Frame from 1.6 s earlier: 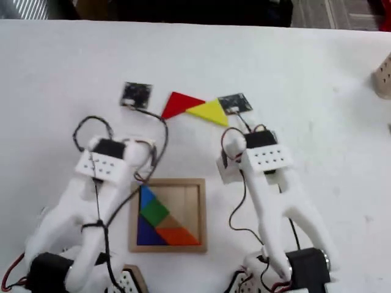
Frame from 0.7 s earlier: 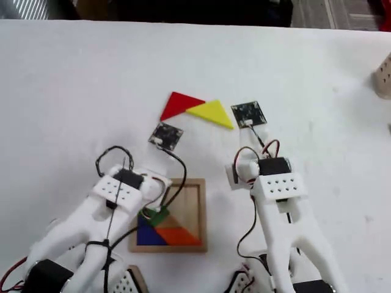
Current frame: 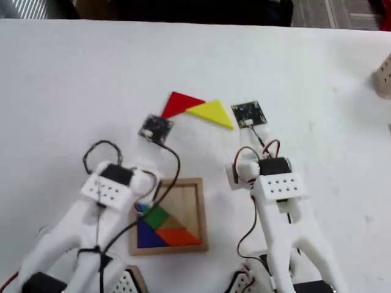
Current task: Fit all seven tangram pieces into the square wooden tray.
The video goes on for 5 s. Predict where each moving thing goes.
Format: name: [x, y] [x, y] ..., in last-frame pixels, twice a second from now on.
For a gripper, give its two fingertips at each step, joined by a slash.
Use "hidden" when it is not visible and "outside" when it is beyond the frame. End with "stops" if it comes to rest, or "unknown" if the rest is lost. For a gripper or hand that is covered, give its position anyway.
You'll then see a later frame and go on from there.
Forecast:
left gripper: [136, 185]/[143, 188] [146, 192]/[153, 196] [156, 198]/[162, 203] [160, 196]/[166, 201] [151, 184]/[157, 188] [114, 165]/[122, 167] [85, 156]/[94, 156] [84, 145]/[92, 144] stops
right gripper: [246, 176]/[255, 174] [246, 176]/[255, 174] [246, 176]/[255, 174] [246, 176]/[255, 174] [246, 176]/[255, 174] [246, 172]/[255, 170] [244, 158]/[252, 154] [233, 155]/[240, 151] [228, 143]/[233, 137] [223, 131]/[225, 123] [219, 120]/[219, 110]

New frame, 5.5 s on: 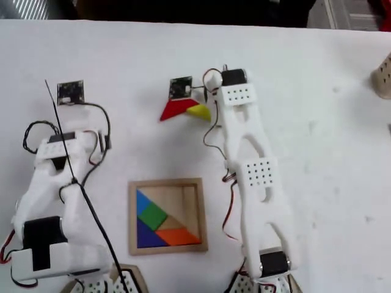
yellow triangle: [211, 113] [204, 115] [197, 118] [195, 118] [193, 118] [191, 119] [185, 134] [181, 139] [181, 139] [176, 146] [174, 148]
right gripper: [229, 115]/[228, 106] [224, 113]/[223, 104] [219, 111]/[218, 103] [213, 110]/[215, 102] [208, 109]/[212, 102] [203, 109]/[208, 103] [200, 124]/[206, 117] [197, 134]/[201, 127] [189, 136]/[194, 130] [183, 138]/[187, 131] [178, 144]/[181, 136]

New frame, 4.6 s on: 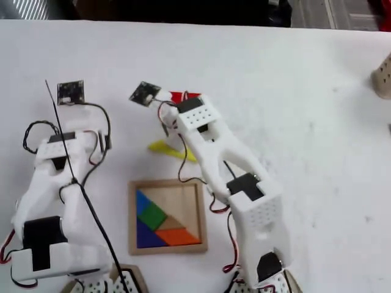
yellow triangle: [175, 147] [174, 148] [172, 150] [169, 153] [168, 152] [164, 153] [156, 157] [148, 160] [145, 160] [143, 159] [141, 157]
left gripper: [83, 145]/[92, 143] [83, 145]/[92, 143] [83, 145]/[92, 143] [83, 145]/[92, 143] [83, 145]/[92, 143] [83, 145]/[92, 143] [83, 145]/[92, 143] [83, 145]/[92, 143] [69, 145]/[78, 143] [52, 147]/[59, 143] [40, 150]/[47, 144]
right gripper: [182, 139]/[186, 131] [177, 145]/[180, 137] [173, 151]/[175, 143] [173, 152]/[174, 144] [173, 149]/[174, 140] [173, 150]/[174, 142] [172, 153]/[172, 144] [171, 156]/[171, 147] [161, 158]/[161, 145] [151, 159]/[151, 142] [144, 157]/[145, 139]

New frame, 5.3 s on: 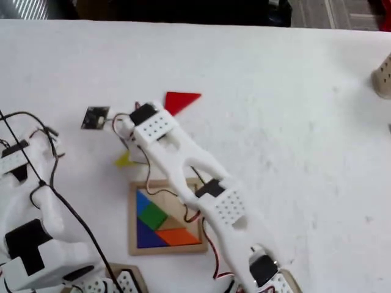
yellow triangle: [139, 156] [141, 157] [146, 163] [157, 166] [169, 165] [170, 172] [167, 180] [165, 189] [168, 187] [172, 183] [174, 178]
square wooden tray: [168, 216] [168, 216] [168, 216] [168, 216] [168, 216] [168, 216] [168, 216] [168, 216] [170, 216] [173, 209] [174, 199]
left gripper: [40, 150]/[47, 144] [42, 149]/[48, 144] [44, 149]/[51, 143] [46, 148]/[52, 143] stops
right gripper: [142, 156]/[143, 137] [144, 161]/[143, 140] [150, 168]/[149, 147] [160, 172]/[161, 151] [170, 173]/[176, 152] [175, 181]/[178, 159] [178, 189]/[178, 166] [181, 198]/[178, 174] [181, 196]/[180, 172] [181, 194]/[182, 169] [187, 191]/[189, 167]

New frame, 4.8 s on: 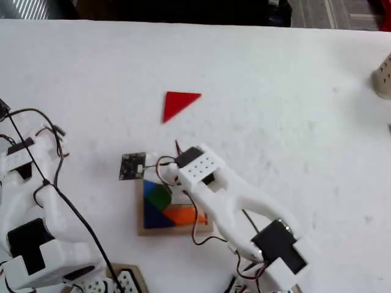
yellow triangle: [174, 178] [175, 178] [175, 178] [175, 178] [175, 178] [174, 178] [173, 178] [166, 170] [167, 176] stops
square wooden tray: [174, 199] [174, 199] [174, 199] [174, 199] [174, 199] [174, 199] [174, 199] [167, 192] [166, 197] stops
left gripper: [46, 148]/[53, 142] [50, 146]/[58, 140] [62, 142]/[70, 138] [68, 140]/[77, 137] [68, 140]/[77, 137] [68, 140]/[77, 137] [68, 140]/[77, 137] [68, 140]/[77, 137] [71, 140]/[80, 137] [67, 141]/[75, 139] [65, 142]/[74, 139]
right gripper: [181, 192]/[183, 167] [195, 190]/[199, 168] [212, 186]/[222, 172] [210, 186]/[220, 179] [200, 185]/[208, 180] [197, 179]/[205, 175] [200, 171]/[207, 168] [194, 163]/[202, 162] [198, 174]/[206, 171] [209, 141]/[217, 138] [207, 126]/[213, 120]

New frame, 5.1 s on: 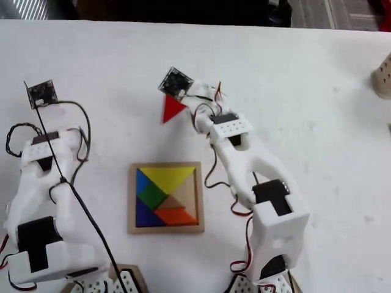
red triangle: [178, 103] hidden hidden hidden hidden [181, 114] [185, 131] [187, 137] stops
right gripper: [205, 124]/[211, 117] [194, 119]/[200, 113] [182, 114]/[189, 109] [182, 116]/[189, 111] [185, 117]/[192, 113] [183, 112]/[190, 108] [184, 128]/[192, 123] [190, 141]/[197, 137] [192, 145]/[199, 139] [188, 144]/[195, 139] [202, 137]/[209, 133]

